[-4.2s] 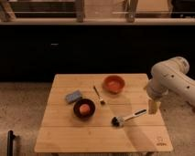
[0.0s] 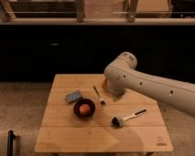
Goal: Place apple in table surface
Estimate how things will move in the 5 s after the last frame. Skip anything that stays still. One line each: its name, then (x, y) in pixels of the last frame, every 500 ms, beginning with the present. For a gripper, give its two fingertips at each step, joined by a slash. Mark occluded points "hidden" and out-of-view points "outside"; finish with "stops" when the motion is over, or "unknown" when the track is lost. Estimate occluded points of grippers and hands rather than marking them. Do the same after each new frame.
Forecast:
robot's right gripper: (115, 103)/(110, 91) (112, 102)/(104, 89) (108, 104)/(97, 85) (104, 102)/(93, 86) (100, 102)/(88, 88) (97, 104)/(83, 88) (94, 103)/(80, 89) (93, 104)/(78, 91) (92, 105)/(76, 92) (90, 107)/(72, 96) (88, 108)/(72, 98)

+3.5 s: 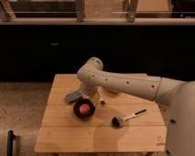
red apple: (85, 109) (85, 109) (85, 109) (85, 109) (85, 109) (85, 109) (85, 109) (85, 109) (84, 108) (84, 107) (83, 106)
robot's right gripper: (93, 104)/(78, 91) (92, 105)/(76, 92) (90, 107)/(72, 96) (88, 108)/(72, 98) (87, 109)/(72, 100) (87, 110)/(72, 101) (88, 111)/(74, 103) (89, 111)/(75, 103) (87, 112)/(76, 105) (83, 110)/(81, 108) (83, 109)/(82, 108)

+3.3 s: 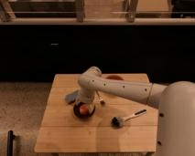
red apple: (85, 109) (84, 108) (84, 107) (83, 106) (83, 105) (83, 104) (82, 103) (82, 102) (81, 100) stops
robot's right gripper: (88, 111)/(74, 103) (88, 112)/(75, 104) (85, 111)/(79, 107) (83, 109)/(82, 108) (84, 107)/(81, 105) (84, 105)/(82, 103) (84, 102)/(82, 101) (83, 101)/(81, 100) (81, 100)/(79, 99) stops

